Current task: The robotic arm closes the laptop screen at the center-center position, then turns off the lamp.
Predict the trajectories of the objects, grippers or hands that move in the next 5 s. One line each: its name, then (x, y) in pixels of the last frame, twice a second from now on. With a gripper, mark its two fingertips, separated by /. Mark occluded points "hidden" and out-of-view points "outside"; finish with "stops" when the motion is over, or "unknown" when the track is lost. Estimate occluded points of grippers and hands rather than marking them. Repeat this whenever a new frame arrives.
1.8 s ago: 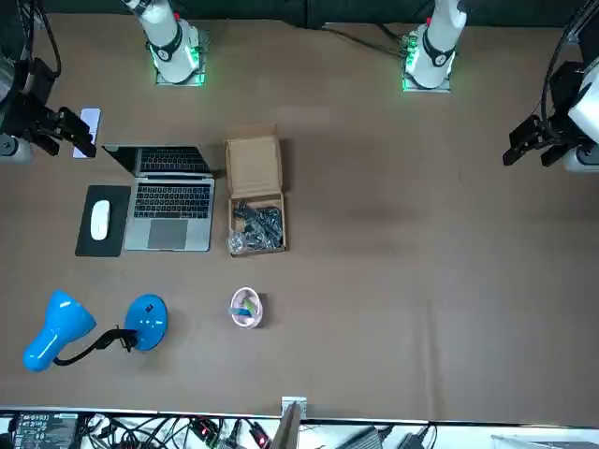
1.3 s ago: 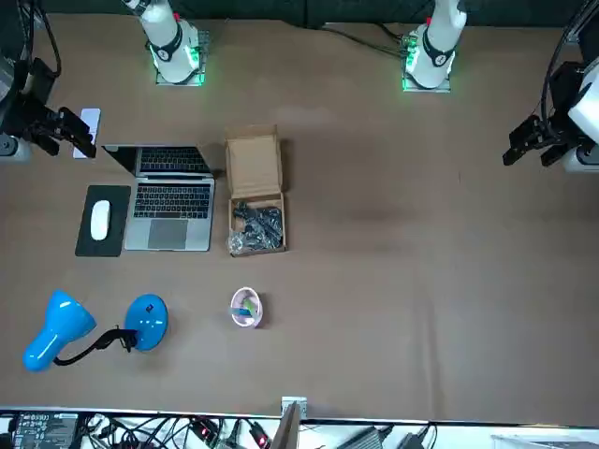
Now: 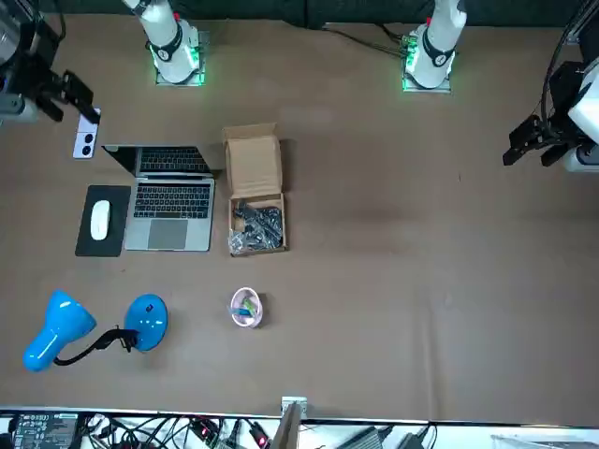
silver laptop: (166, 197) (166, 197) (166, 197) (166, 197) (166, 197) (166, 197) (166, 197) (166, 198) (166, 204) (166, 210) (166, 213)
left gripper: (97, 122)/(60, 120) (121, 91)/(86, 89) (133, 90)/(100, 88) (138, 101)/(116, 100) (141, 120)/(135, 120) (151, 130)/(146, 130) (155, 138)/(149, 138) (157, 147)/(151, 147) (155, 158)/(149, 158) (157, 178)/(151, 178) (159, 198)/(153, 198)

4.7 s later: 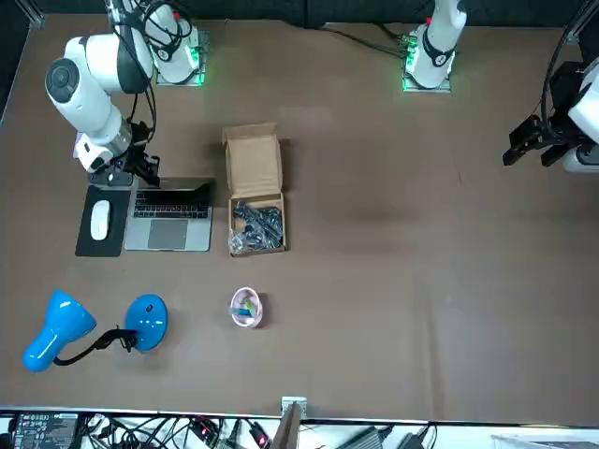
left gripper: (158, 185)/(153, 185) (159, 205)/(153, 205) (163, 224)/(157, 224) (167, 232)/(161, 232) (163, 239)/(158, 239) (158, 247)/(152, 247) (155, 255)/(149, 255) (153, 262)/(147, 262) (151, 270)/(145, 270) (153, 275)/(148, 274) (156, 279)/(151, 278)

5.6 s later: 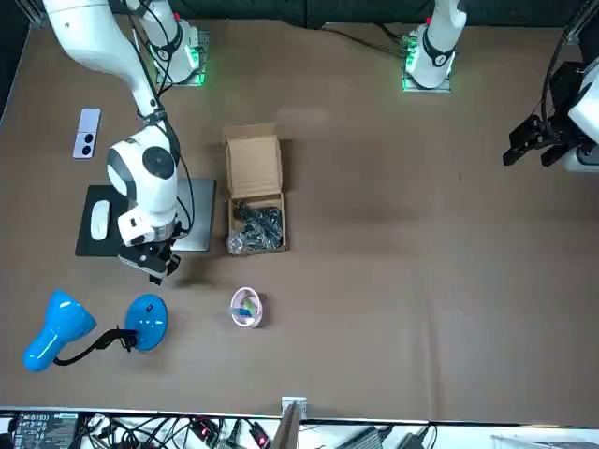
left gripper: (160, 283)/(155, 283) (156, 297)/(152, 296) (153, 310)/(148, 309) stops

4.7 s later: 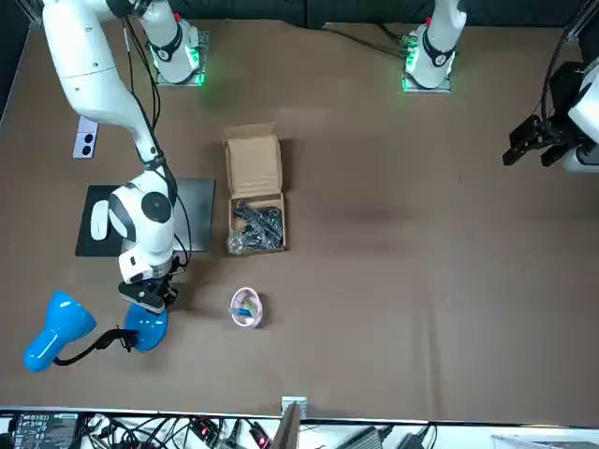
left gripper: (153, 313)/(149, 312) (154, 314)/(150, 313) (150, 315)/(145, 314) (150, 315)/(145, 314) (149, 317)/(144, 316) (148, 318)/(143, 317) (147, 319)/(142, 318) (145, 323)/(140, 322) (140, 318)/(136, 316) (146, 298)/(141, 296) (152, 277)/(147, 275)

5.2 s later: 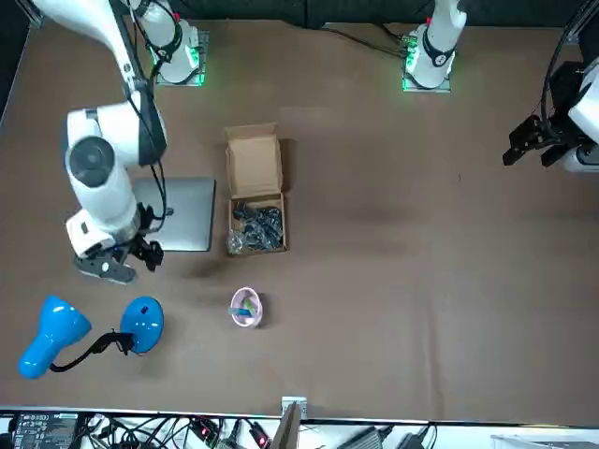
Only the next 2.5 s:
left gripper: (153, 270)/(149, 268) (141, 218)/(136, 216) (122, 177)/(117, 176) (101, 168)/(97, 167) stops

